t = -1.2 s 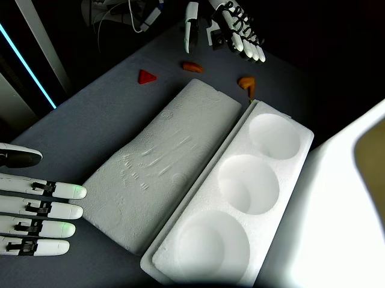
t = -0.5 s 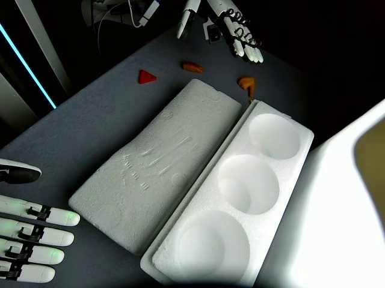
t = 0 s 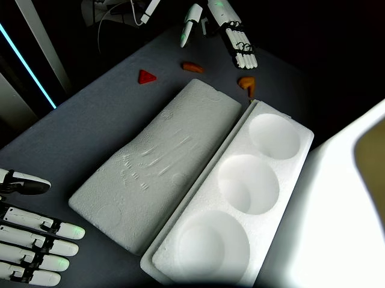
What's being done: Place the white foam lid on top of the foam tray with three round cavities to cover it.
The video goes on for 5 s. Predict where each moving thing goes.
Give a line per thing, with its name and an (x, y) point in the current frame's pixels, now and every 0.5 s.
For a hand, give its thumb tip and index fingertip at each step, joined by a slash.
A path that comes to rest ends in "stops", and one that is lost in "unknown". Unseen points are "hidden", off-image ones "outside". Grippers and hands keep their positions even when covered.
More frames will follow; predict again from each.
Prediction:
white foam lid: (157, 168) (157, 168) (157, 168) (157, 168) (158, 167) (153, 159) (147, 149) (157, 148) (190, 163) (214, 177) (230, 188)
left robot hand: (51, 186)/(84, 233) (52, 193)/(84, 245) (67, 196)/(99, 247) (75, 194)/(107, 246) (83, 192)/(115, 245) (71, 182)/(106, 239) (54, 169)/(94, 231) (56, 169)/(100, 239) (89, 189)/(136, 268) (112, 210)/(157, 284) (128, 229)/(168, 287)
right robot hand: (182, 47)/(242, 67) (179, 67)/(232, 85) (182, 74)/(233, 90) (180, 78)/(231, 94) (178, 81)/(230, 98) (178, 69)/(231, 84) (178, 53)/(234, 64) (188, 47)/(248, 53) (213, 58)/(277, 55) (229, 69)/(296, 66) (238, 81)/(306, 81)

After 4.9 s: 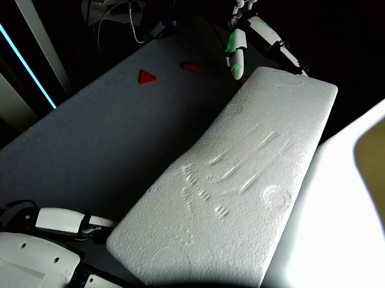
white foam lid: (229, 187) (237, 191) (243, 193) (243, 193) (241, 192) stops
left robot hand: (125, 227)/(167, 287) (140, 235)/(176, 287) (148, 237)/(185, 287) (149, 236)/(185, 287) (148, 236)/(183, 287) (137, 239)/(172, 287) (112, 247)/(146, 287) (83, 233)/(119, 287) (50, 203)/(85, 263) (41, 175)/(79, 225) (47, 150)/(93, 186)
right robot hand: (237, 79)/(305, 80) (244, 86)/(312, 88) (246, 91)/(313, 91) (243, 94)/(308, 94) (239, 96)/(299, 97) (234, 96)/(291, 99) (230, 94)/(284, 96) (220, 83)/(274, 84) (204, 70)/(258, 78) (182, 62)/(235, 80) (160, 57)/(211, 82)

